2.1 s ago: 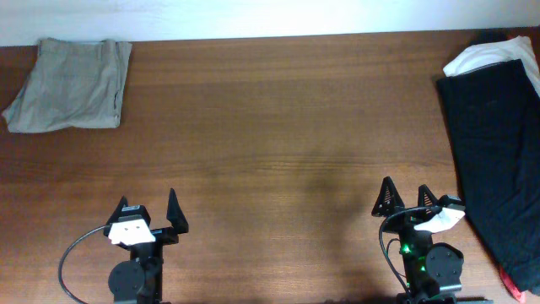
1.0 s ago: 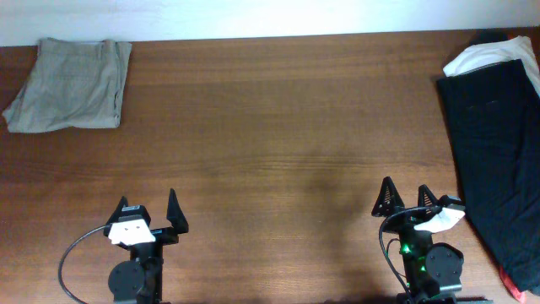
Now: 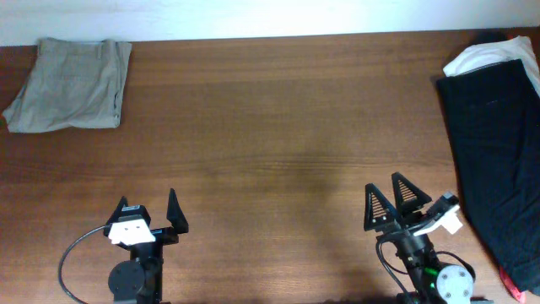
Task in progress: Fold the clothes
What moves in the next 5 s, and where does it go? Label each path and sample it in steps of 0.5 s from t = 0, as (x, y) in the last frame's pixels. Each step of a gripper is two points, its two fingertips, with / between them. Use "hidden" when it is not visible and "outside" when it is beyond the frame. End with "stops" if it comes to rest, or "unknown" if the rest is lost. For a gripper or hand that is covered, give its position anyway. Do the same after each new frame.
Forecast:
black shorts: (501, 165) (501, 165) (501, 165) (501, 165) (502, 165) (503, 165) (465, 148) (339, 128) (283, 152) (272, 156) (272, 156)
robot's right gripper: (370, 184)/(395, 174) (410, 82)/(463, 90) (433, 90)/(476, 85) (437, 110)/(475, 105) (452, 110)/(470, 108) (473, 101)/(473, 101) (430, 57)/(430, 57) (250, 111)/(251, 111) (184, 162)/(199, 153) (291, 109)/(326, 109) (328, 125)/(366, 133)

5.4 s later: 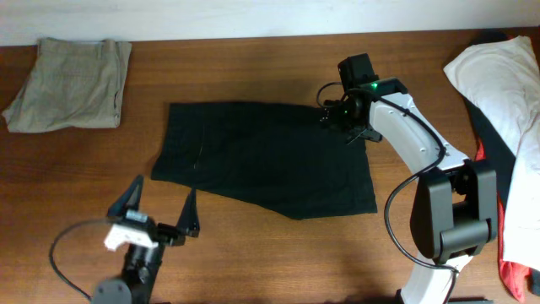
black shorts: (272, 156) (272, 156) (272, 156) (274, 156) (278, 156) (278, 156) (278, 156) (280, 157) (278, 158) (205, 150) (205, 145)
robot's left gripper: (144, 176)/(193, 188) (169, 111)/(207, 113) (200, 129)/(200, 129) (190, 138)/(190, 138) (166, 139)/(166, 139) (146, 133)/(181, 125) (154, 147)/(183, 137) (177, 143)/(191, 138) (180, 147)/(180, 147) (111, 125)/(111, 125) (150, 92)/(150, 92)
robot's right gripper: (328, 123)/(364, 131) (326, 124)/(363, 132) (341, 135)/(341, 135) (347, 155)/(347, 155) (356, 154)/(356, 154) (360, 108)/(397, 118) (405, 102)/(441, 118) stops

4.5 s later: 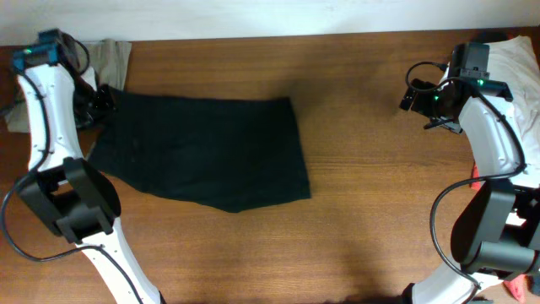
black shorts: (205, 150) (205, 145) (216, 147) (226, 148) (230, 146) stops
robot's left gripper: (111, 125)/(111, 125) (150, 92)/(150, 92) (204, 89)/(204, 89) (228, 108)/(228, 108) (243, 112)/(243, 112) (249, 119)/(254, 118) (238, 98)/(262, 97) (267, 93)/(267, 93) (261, 97)/(267, 97) (289, 113)/(289, 113) (263, 153)/(263, 153)

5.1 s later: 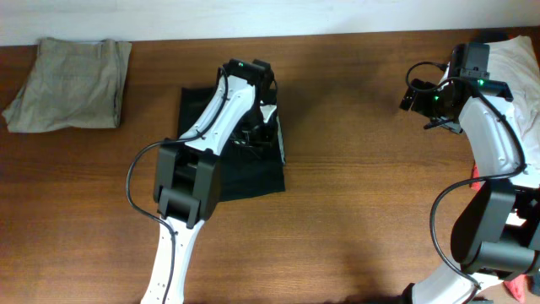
black shorts: (230, 145) (234, 147) (234, 147) (234, 147) (234, 147) (234, 147) (234, 147) (216, 133) (181, 111) (146, 82) (119, 66)
robot's left gripper: (265, 156)/(265, 156) (272, 171)/(272, 171) (185, 119)/(227, 116) (175, 146)/(210, 140) (169, 140)/(197, 131) (169, 141)/(196, 132) (190, 141)/(206, 134) (195, 139)/(195, 139) (157, 97)/(157, 97) (114, 60)/(114, 60) (93, 41)/(93, 41)

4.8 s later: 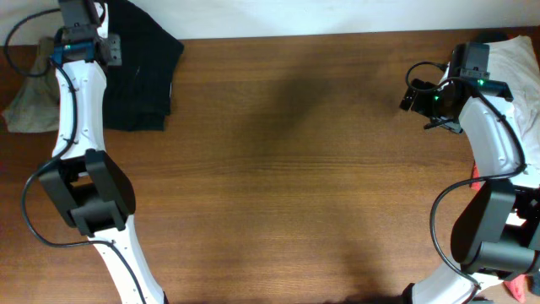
black shorts: (127, 68) (103, 63) (91, 61) (86, 64) (81, 67) (80, 72) (80, 77) stops
robot's left gripper: (97, 46)/(97, 46) (81, 35)/(81, 35) (68, 36)/(68, 36) (51, 37)/(51, 37) (41, 43)/(42, 43) (10, 55)/(55, 54) (52, 81)/(52, 81) (41, 118)/(41, 118) (32, 52)/(32, 52) (110, 76)/(110, 76) (99, 66)/(110, 61)

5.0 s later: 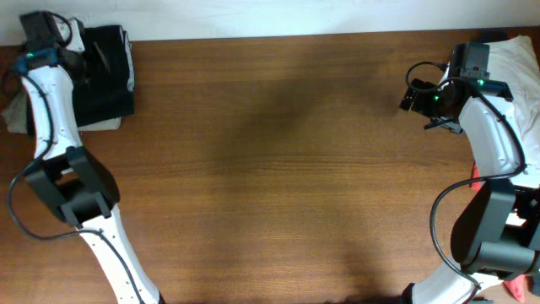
robot's left gripper: (99, 66)/(110, 61) (75, 43)/(111, 26) (74, 48)/(111, 30) (74, 47)/(111, 30) (74, 48)/(111, 30) (74, 48)/(111, 30) (74, 47)/(111, 30) (74, 48)/(111, 30) (74, 48)/(111, 30) (78, 50)/(117, 34) (167, 172)/(208, 171)
robot's right gripper: (406, 101)/(442, 118) (388, 105)/(421, 122) (405, 125)/(447, 137) (410, 132)/(454, 142) (391, 124)/(434, 126) (366, 188)/(404, 180) (375, 185)/(416, 181) (382, 183)/(424, 182) stops

